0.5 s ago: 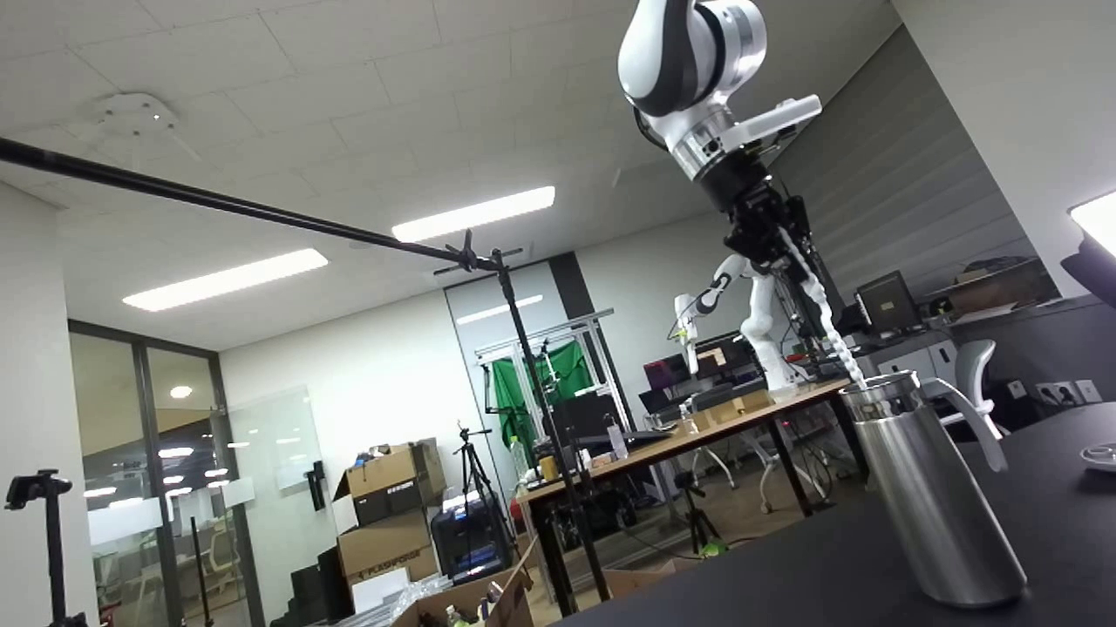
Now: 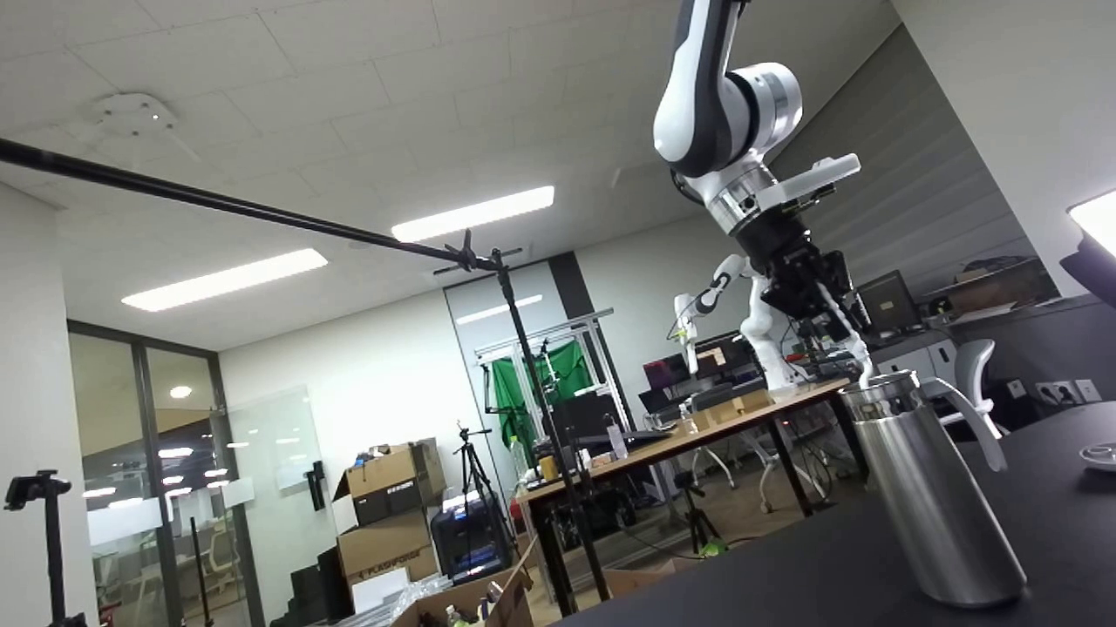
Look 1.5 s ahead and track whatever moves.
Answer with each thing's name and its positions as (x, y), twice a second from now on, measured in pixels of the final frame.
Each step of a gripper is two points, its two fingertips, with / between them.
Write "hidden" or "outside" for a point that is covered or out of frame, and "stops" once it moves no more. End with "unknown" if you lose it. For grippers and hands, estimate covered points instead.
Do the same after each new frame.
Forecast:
white bottle brush with blue sponge head: (882, 404) (830, 336) (816, 311) (831, 338)
gripper: (850, 332)/(842, 337) (797, 263)/(791, 268) (773, 228)/(767, 233) (777, 229)/(770, 234)

